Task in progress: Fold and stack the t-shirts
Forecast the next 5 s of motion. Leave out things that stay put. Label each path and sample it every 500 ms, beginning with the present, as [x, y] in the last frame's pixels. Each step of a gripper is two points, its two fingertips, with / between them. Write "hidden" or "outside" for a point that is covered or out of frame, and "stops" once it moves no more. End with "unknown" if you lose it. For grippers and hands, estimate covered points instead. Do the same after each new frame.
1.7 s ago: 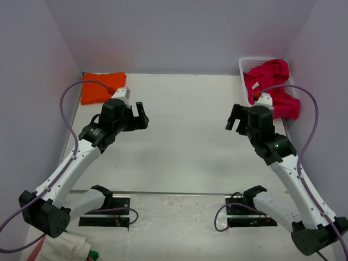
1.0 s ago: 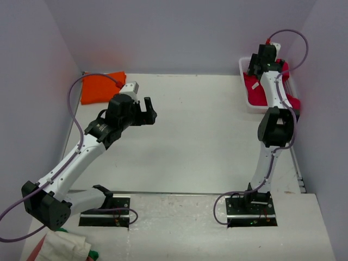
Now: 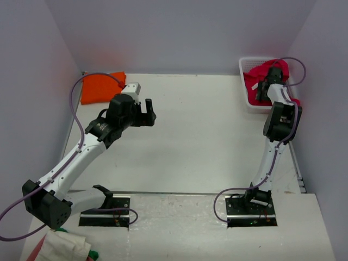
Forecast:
crimson t-shirt: [270, 89] [262, 76] [254, 64] [247, 52] [228, 87] [219, 103] [221, 95] [215, 119] [205, 128] [187, 132] [180, 134]
robot's left gripper: [136, 115]/[155, 116] [137, 115]/[155, 116] [134, 124]/[153, 124] [117, 118]/[136, 113] [143, 110]/[158, 111] [184, 137]/[184, 137] [179, 114]/[186, 124] [166, 106]/[178, 111] [107, 93]/[128, 86] [102, 96]/[124, 88] [112, 103]/[133, 99]
robot's right gripper: [262, 101]/[278, 103] [270, 98]/[270, 98] [267, 69]/[267, 69] [258, 9]/[258, 9] [249, 16]/[249, 16] [235, 38]/[235, 38] [231, 46]/[231, 46] [233, 62]/[233, 62] [190, 100]/[190, 100] [185, 80]/[185, 80] [196, 82]/[214, 76]

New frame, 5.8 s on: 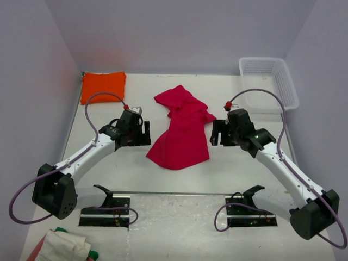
crimson t-shirt: [181, 131] [181, 131] [181, 131] [181, 131] [175, 133] [164, 137] stops
robot's left gripper: [135, 143]/[150, 142] [138, 152]/[151, 151] [142, 155]/[151, 154] [151, 153]/[152, 152] [141, 145]/[141, 145] [134, 152]/[134, 152] [139, 151]/[139, 151] stops
robot's right gripper: [211, 139]/[226, 139] [220, 132]/[233, 131] [221, 132]/[234, 132] [221, 132]/[234, 132] [209, 126]/[223, 125] [174, 114]/[181, 112] [167, 125]/[172, 124] [164, 127]/[171, 125] [166, 126]/[169, 125] [168, 126]/[168, 126] [180, 100]/[180, 100]

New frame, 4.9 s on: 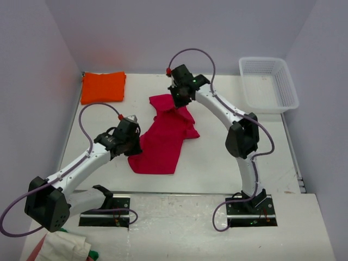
crimson t-shirt: [164, 138] [170, 127] [172, 123] [180, 135] [181, 142] [178, 144] stops
robot's left gripper: [141, 151]/[141, 151] [127, 120]/[127, 120] [94, 108]/[94, 108] [102, 103]/[102, 103] [115, 110]/[115, 110] [121, 117]/[121, 117] [139, 119]/[154, 121] [159, 158]/[166, 161] [163, 170]/[172, 173] [166, 173]/[173, 175] [166, 170]/[166, 170]
robot's right gripper: [177, 107]/[177, 107] [225, 63]/[225, 63] [254, 64]/[254, 64] [278, 92]/[278, 92] [234, 96]/[234, 96] [225, 95]/[225, 95] [229, 93]/[229, 93] [231, 95]/[231, 95] [231, 100]/[231, 100] stops

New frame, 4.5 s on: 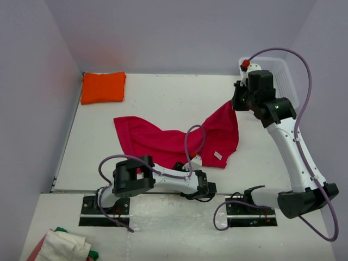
crimson t-shirt: [178, 144] [178, 144] [179, 145] [180, 144] [180, 145] [179, 146] [179, 146] [177, 145] [175, 144] [175, 142] [181, 127]
robot's left gripper: [166, 173]/[173, 175] [166, 170]/[166, 170] [170, 166]/[170, 166] [120, 118]/[136, 117] [167, 148]/[174, 151] [169, 151]/[177, 153] [173, 151]/[180, 154] [168, 149]/[173, 150] [168, 147]/[170, 148] [166, 148]/[166, 148] [115, 107]/[115, 107]
robot's right gripper: [232, 101]/[232, 101] [231, 102]/[231, 102] [231, 102]/[231, 102] [230, 102]/[230, 102] [227, 107]/[227, 107] [228, 107]/[228, 107] [228, 108]/[228, 108] [227, 108]/[227, 108] [227, 108]/[227, 108] [230, 102]/[230, 102] [247, 73]/[247, 73]

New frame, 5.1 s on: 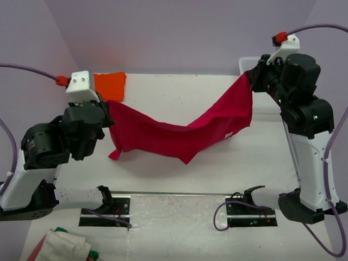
crimson t-shirt: [182, 126] [182, 114] [193, 122] [180, 99] [194, 65] [201, 90] [183, 115] [195, 89] [187, 60] [191, 77] [200, 103]
robot's left gripper: [109, 103]/[109, 103] [86, 68]/[86, 68] [52, 61]/[52, 61] [115, 27]/[115, 27] [90, 32]/[90, 32] [85, 26]/[85, 26] [82, 18]/[82, 18] [111, 32]/[111, 32] [106, 17]/[106, 17] [77, 7]/[77, 7] [80, 5]/[80, 5]
robot's right gripper: [249, 71]/[249, 71] [299, 56]/[299, 56] [321, 68]/[321, 68] [248, 26]/[248, 26] [265, 18]/[265, 18] [303, 33]/[303, 33] [319, 13]/[319, 13] outside [244, 7]/[244, 7] [335, 20]/[335, 20] [318, 13]/[318, 13]

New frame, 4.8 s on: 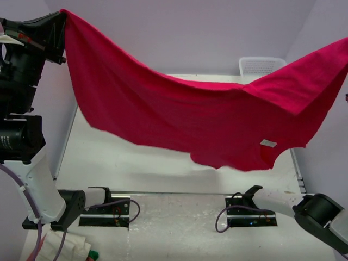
crimson t-shirt: [204, 108] [195, 97] [187, 87] [179, 85] [178, 118] [178, 128] [176, 131] [174, 134] stops
robot's left gripper: [64, 10]/[64, 10] [108, 13]/[108, 13] [85, 1]/[85, 1] [122, 88]/[122, 88] [111, 112]/[111, 112] [109, 130]/[109, 130] [99, 134]/[99, 134] [95, 132]/[95, 132] [98, 138]/[99, 138] [100, 140]/[100, 140] [100, 136]/[100, 136]
robot's right gripper: outside outside outside [226, 88]/[226, 88] [232, 123]/[232, 123] [230, 150]/[230, 150] [224, 166]/[224, 166] [217, 157]/[217, 157] [218, 157]/[218, 157] [224, 149]/[224, 149] [227, 142]/[227, 142]

